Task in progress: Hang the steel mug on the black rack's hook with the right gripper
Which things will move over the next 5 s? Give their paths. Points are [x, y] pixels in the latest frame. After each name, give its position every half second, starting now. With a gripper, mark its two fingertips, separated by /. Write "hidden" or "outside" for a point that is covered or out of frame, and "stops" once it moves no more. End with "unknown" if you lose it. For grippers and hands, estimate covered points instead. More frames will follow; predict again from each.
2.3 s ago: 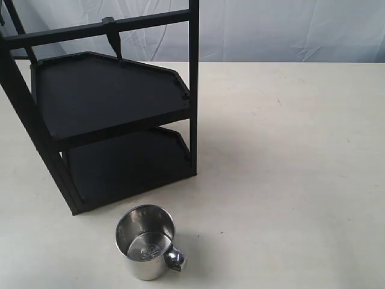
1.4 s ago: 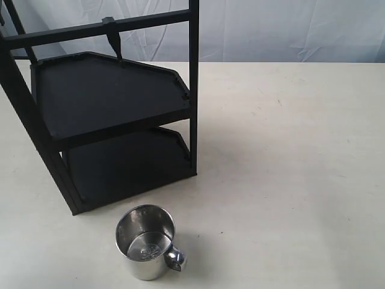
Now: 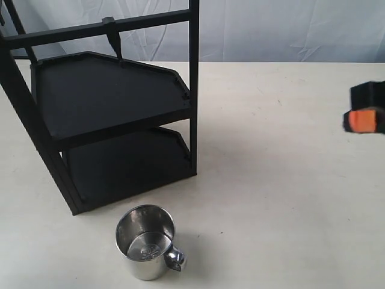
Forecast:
robot's right gripper: [342, 125]/[342, 125] [232, 189]/[232, 189] [193, 214]/[217, 201] [116, 219]/[140, 195] [101, 263]/[129, 235] [119, 270]/[146, 241] [150, 268]/[150, 267] [167, 286]/[167, 285] [179, 270]/[195, 242] [158, 275]/[184, 236] [135, 285]/[165, 246]

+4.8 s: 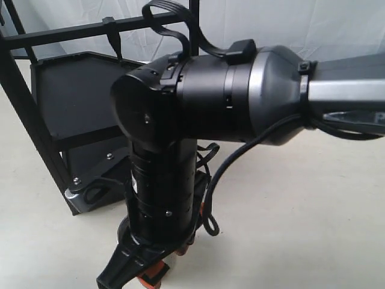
steel mug: [150, 244] [151, 244] [151, 244] [149, 244] [71, 197] [56, 147] [61, 114] [78, 103] [91, 101] [88, 92] [90, 99]
robot's right gripper: outside/[178, 254] [122, 276]/[152, 238] [117, 287]/[144, 252] [127, 265]/[129, 262] [72, 221]/[74, 217] [60, 200]/[61, 195] [79, 157]/[80, 152] [99, 145]/[100, 141] [119, 151]/[118, 148] [123, 146]/[122, 143] [117, 156]/[117, 152]

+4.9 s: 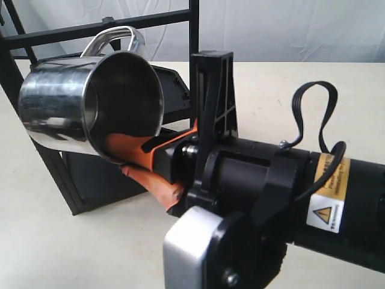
steel mug: [91, 100] [85, 93] [83, 89] [91, 100] [99, 110] [103, 108] [115, 102] [111, 105] [110, 102] [111, 100] [112, 97]
robot's right gripper: [119, 154]/[118, 150] [97, 142]/[97, 138] [89, 137]/[90, 133] [116, 171]/[116, 168] [122, 151]/[122, 149] [124, 145]/[124, 142] [136, 138]/[136, 135] [131, 142]/[131, 139] [129, 139]/[129, 136] [128, 137]/[129, 134] [130, 136]/[131, 133]

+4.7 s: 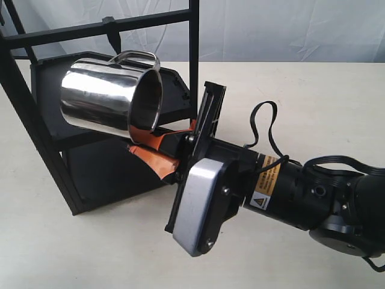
steel mug: [111, 99] [113, 97] [114, 94] [118, 104] [128, 107] [131, 106] [132, 105] [133, 103] [136, 103] [135, 103] [133, 103]
robot's right gripper: [129, 136]/[129, 134] [130, 136]/[131, 133] [130, 135]/[131, 132] [131, 140]/[133, 133] [131, 166]/[140, 133] [135, 164]/[151, 117] [156, 140]/[175, 94] [233, 82]/[245, 68] [285, 52]/[285, 52] [316, 33]/[316, 33] outside

